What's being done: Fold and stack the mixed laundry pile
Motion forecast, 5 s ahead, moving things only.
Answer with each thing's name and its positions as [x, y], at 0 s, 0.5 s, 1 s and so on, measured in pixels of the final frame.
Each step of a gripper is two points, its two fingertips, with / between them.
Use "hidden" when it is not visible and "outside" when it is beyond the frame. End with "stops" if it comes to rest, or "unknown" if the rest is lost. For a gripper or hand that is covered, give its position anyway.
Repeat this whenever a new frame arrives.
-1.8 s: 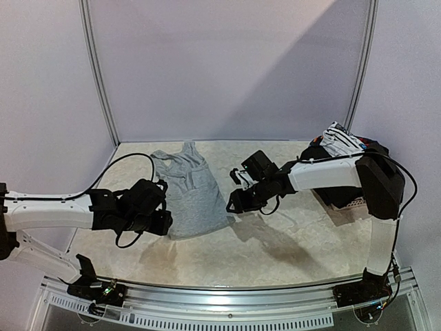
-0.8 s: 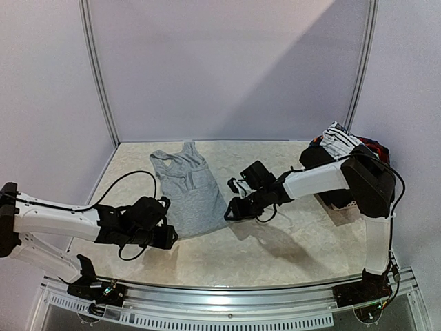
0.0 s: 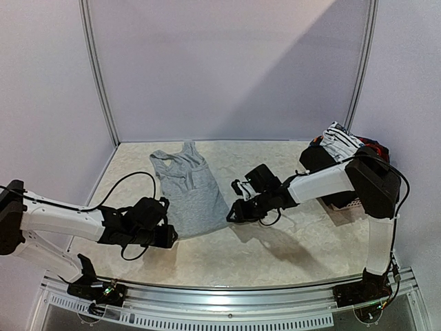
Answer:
gray tank top: [191, 193] [191, 193] [191, 193] [191, 193] [192, 201] [193, 205] [194, 204] [194, 192] [196, 186] [193, 183] [191, 182]
robot's left gripper: [166, 235]/[177, 236] [167, 237]/[177, 238] [166, 235]/[176, 235] [175, 233]/[178, 232] [179, 242]/[179, 242] [182, 254]/[182, 254] [184, 239]/[184, 239] [172, 210]/[172, 210] [162, 185]/[162, 185] [157, 181]/[158, 181] [156, 176]/[156, 176]
robot's right gripper: [228, 219]/[235, 219] [232, 221]/[235, 221] [234, 222]/[234, 222] [234, 222]/[234, 222] [236, 226]/[237, 226] [246, 234]/[247, 234] [248, 210]/[249, 210] [236, 167]/[237, 167] [226, 145]/[226, 145] [217, 145]/[217, 145] [211, 141]/[211, 141]

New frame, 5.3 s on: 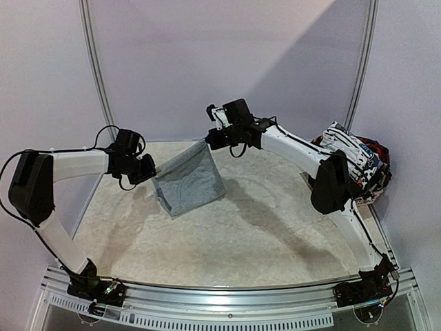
gray tank top: [189, 181] [186, 179] [184, 180] [178, 179] [174, 177] [174, 177] [174, 177] [171, 173] [159, 166] [147, 162] [139, 159]
robot's left gripper: [154, 173]/[154, 173] [152, 170]/[152, 170] [152, 169]/[152, 169] [147, 163]/[148, 162] [133, 161]/[151, 153] [141, 176]/[154, 171] [147, 179]/[153, 178] [152, 170]/[152, 170] [141, 156]/[141, 156] [129, 150]/[129, 150] [122, 145]/[122, 145]
robot's right gripper: [208, 139]/[208, 139] [203, 141]/[204, 140] [199, 139]/[205, 138] [209, 158]/[223, 153] [228, 151]/[246, 146] [245, 167]/[263, 163] [249, 178]/[267, 173] [255, 181]/[274, 176] [263, 184]/[281, 179] [265, 187]/[283, 182] [264, 188]/[283, 183]

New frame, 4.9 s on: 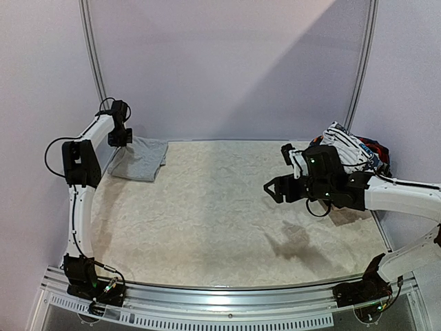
robot's left gripper: [122, 145]/[122, 145] [116, 143]/[121, 142] [105, 128]/[127, 125] [125, 138]/[151, 137] [130, 171]/[157, 173] [125, 192]/[152, 199] [119, 203]/[145, 211] stops
robot's right gripper: [265, 187]/[283, 183] [263, 190]/[282, 185] [269, 174]/[291, 170] [287, 171]/[311, 169] [300, 174]/[323, 174] [314, 174]/[333, 179] [312, 171]/[324, 175] [323, 171]/[323, 171] [329, 148]/[329, 148] [318, 133]/[341, 140] [309, 163]/[328, 165]

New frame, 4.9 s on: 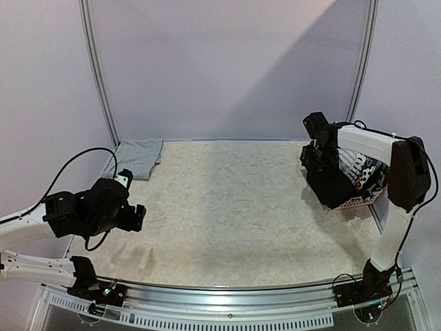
black buttoned garment: [328, 177] [327, 178] [320, 166] [311, 151] [259, 122] [257, 126] [222, 145] [246, 230] [247, 235] stops
robot's left gripper: [120, 204]/[146, 212] [120, 205]/[146, 212] [121, 205]/[146, 212] [133, 205]/[157, 213] [157, 200]/[179, 209] [165, 196]/[188, 206] [158, 190]/[182, 199] [143, 196]/[166, 203] [169, 217]/[190, 229] [204, 234]/[224, 255] [205, 237]/[225, 258]
robot's right gripper: [308, 162]/[329, 164] [323, 168]/[324, 168] [328, 150]/[329, 150] [320, 111]/[320, 111] [276, 66]/[276, 66] [253, 98]/[254, 98] [222, 91]/[222, 91] [286, 163]/[302, 165] [248, 184]/[268, 180] [247, 248]/[268, 240] [247, 254]/[263, 249]

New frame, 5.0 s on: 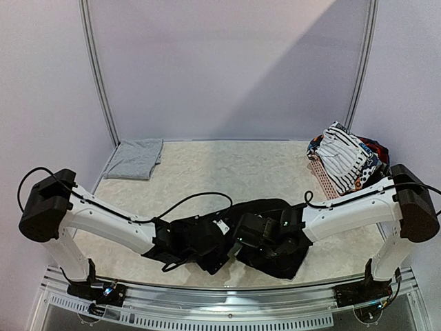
black buttoned garment: [247, 236] [246, 234] [226, 230] [222, 236] [222, 237] [222, 237] [222, 237] [217, 218] stops
robot's left gripper: [205, 237]/[225, 258] [207, 235]/[207, 235] [155, 202]/[155, 202] [144, 209]/[165, 217] [164, 207]/[182, 217] [160, 206]/[174, 213] [159, 207]/[172, 213] [150, 193]/[167, 199] [149, 180]/[170, 188] [180, 185]/[201, 203] [198, 158]/[221, 171]
robot's right gripper: [249, 254]/[263, 249] [273, 247]/[273, 247] [316, 215]/[316, 215] [318, 205]/[328, 204] [261, 211]/[273, 209] [221, 241]/[241, 236] [235, 238]/[237, 237] [235, 145]/[236, 144] [235, 98]/[236, 98] [227, 93]/[229, 93] [223, 100]/[224, 100]

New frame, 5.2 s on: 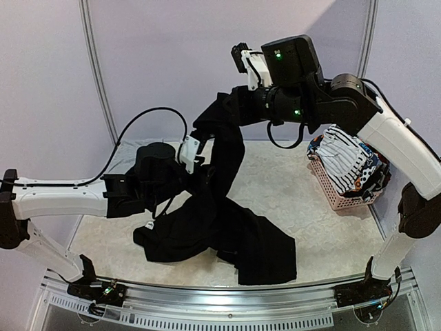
black buttoned garment: [220, 217] [217, 225] [215, 231] [215, 231] [215, 231] [215, 231] [215, 231] [211, 222] [206, 197] [204, 170] [198, 153]
robot's left gripper: [204, 160]/[215, 166] [175, 148]/[175, 148] [140, 157]/[140, 157] [141, 161]/[141, 161] [140, 161]/[140, 161] [140, 162]/[140, 162] [140, 161]/[140, 161] [131, 150]/[131, 150] [106, 109]/[106, 109] [69, 59]/[69, 59] [28, 2]/[28, 2]
robot's right gripper: [225, 104]/[226, 104] [237, 133]/[254, 132] [231, 206]/[247, 198] [231, 256]/[242, 248] [231, 264]/[242, 257] [237, 265]/[242, 261] [248, 254]/[248, 254] [276, 207]/[276, 207] [311, 142]/[311, 142] [327, 95]/[327, 95] [361, 42]/[361, 42]

